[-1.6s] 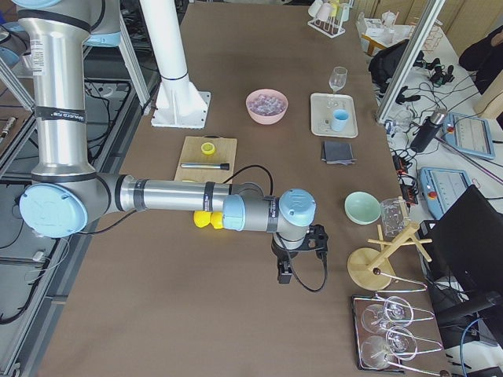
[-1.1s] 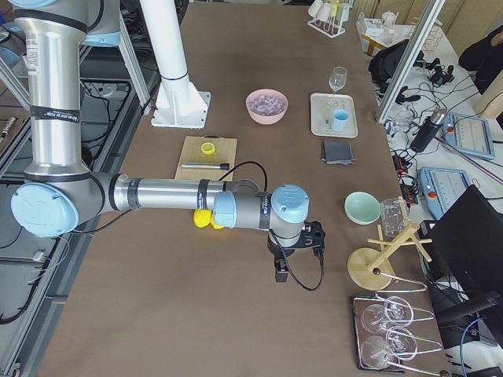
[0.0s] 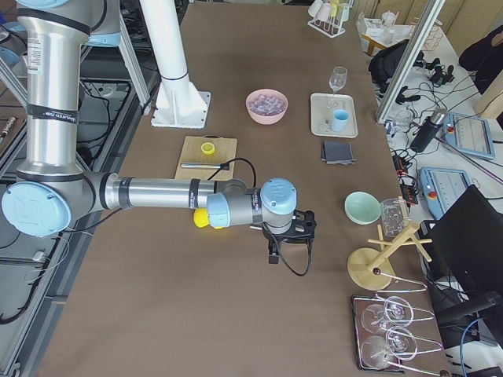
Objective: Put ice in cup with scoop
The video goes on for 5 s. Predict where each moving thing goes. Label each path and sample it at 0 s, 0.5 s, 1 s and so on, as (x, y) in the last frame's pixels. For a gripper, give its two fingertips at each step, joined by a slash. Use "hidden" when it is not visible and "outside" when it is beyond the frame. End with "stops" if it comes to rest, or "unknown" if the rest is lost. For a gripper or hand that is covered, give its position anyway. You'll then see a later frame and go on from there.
metal scoop: (290, 232) (290, 232) (290, 232) (290, 232) (290, 232) (291, 230) (298, 215) (304, 199) (300, 178) (295, 157) (293, 136)
robot's left gripper: outside/(283, 3) outside/(284, 4) (291, 9)/(287, 15) (297, 26)/(290, 31) (296, 44)/(286, 50) (292, 56)/(280, 60) (286, 69)/(271, 72) (280, 77)/(265, 80) (279, 83)/(263, 85) (279, 95)/(263, 96) (276, 102)/(260, 102)
robot's right gripper: (275, 231)/(273, 257) (271, 224)/(267, 248) (266, 222)/(263, 244) (265, 221)/(263, 242) (263, 227)/(261, 239) (261, 225)/(261, 230) (268, 212)/(267, 217) (276, 203)/(277, 208) (286, 199)/(289, 203) (289, 181)/(294, 183) (289, 151)/(295, 152)

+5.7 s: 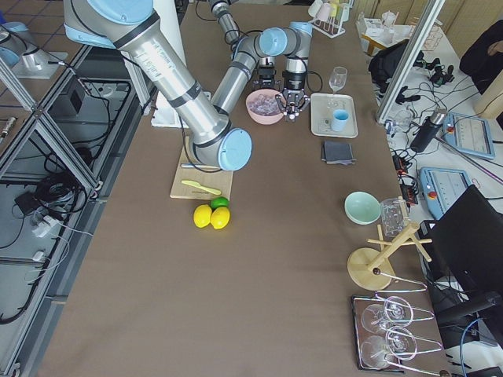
metal scoop: (290, 105) (285, 103) (282, 103) (279, 103) (274, 103) (273, 103) (271, 103) (270, 103) (270, 104) (269, 106) (266, 108)
robot's right gripper: (287, 121)/(292, 122) (280, 120)/(285, 121) (278, 118)/(283, 119) (277, 115)/(281, 116) (270, 113)/(275, 114) (266, 112)/(271, 113) (264, 112)/(269, 113) (268, 111)/(272, 112) (268, 114)/(273, 114) (269, 122)/(273, 122) (264, 128)/(268, 128)

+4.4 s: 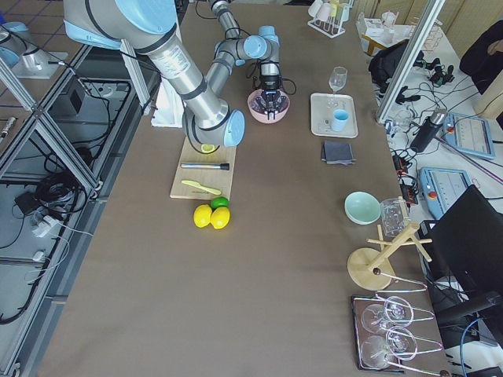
metal scoop: (270, 105) (267, 107) (266, 108) (266, 106) (265, 105) (274, 107) (293, 113) (308, 115) (316, 110) (325, 104) (328, 103)
robot's left gripper: (277, 98)/(261, 98) (277, 98)/(260, 99) (277, 98)/(260, 99) (277, 99)/(260, 99) (277, 99)/(260, 100) (277, 98)/(261, 98) (279, 83)/(263, 84) (287, 63)/(271, 66) (297, 47)/(283, 53) (304, 25)/(292, 34) (291, 5)/(284, 12)
robot's right gripper: (269, 120)/(273, 120) (264, 128)/(269, 128) (264, 126)/(268, 126) (262, 123)/(266, 123) (258, 123)/(262, 123) (268, 124)/(272, 125) (282, 135)/(286, 136) (287, 134)/(290, 137) (297, 120)/(300, 123) (304, 108)/(306, 111) (304, 106)/(307, 109)

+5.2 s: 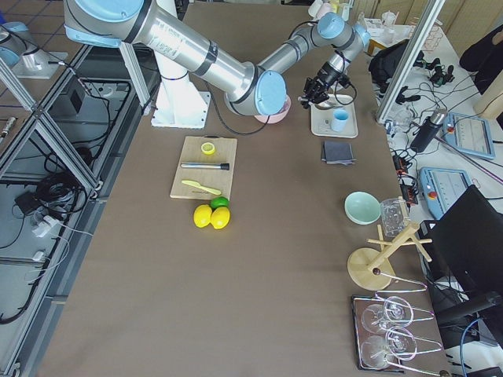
metal scoop: (328, 103) (327, 103) (326, 103) (327, 103) (325, 114) (322, 127) (308, 159) (292, 192) (294, 211) (295, 227) (297, 232)
robot's right gripper: (301, 105)/(304, 108) (298, 105)/(300, 108) (300, 104)/(302, 107) (301, 104)/(303, 107) (307, 106)/(310, 109) (296, 130)/(299, 133) (276, 164)/(278, 168) (258, 197)/(258, 203) (259, 217)/(259, 222) (262, 225)/(262, 230) (266, 230)/(266, 235)

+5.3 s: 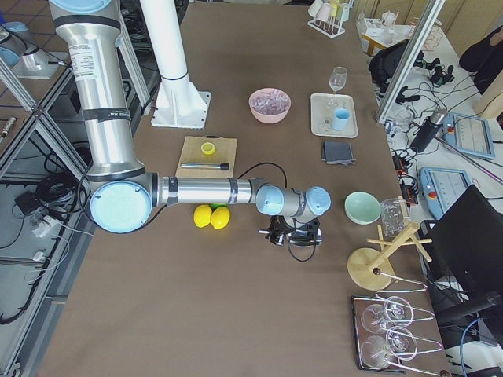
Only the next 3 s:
robot's right gripper: (267, 232)/(267, 237) (267, 231)/(267, 236) (268, 229)/(267, 236) (275, 216)/(275, 236) (296, 215)/(300, 236) (310, 229)/(310, 256) (292, 243)/(290, 273)

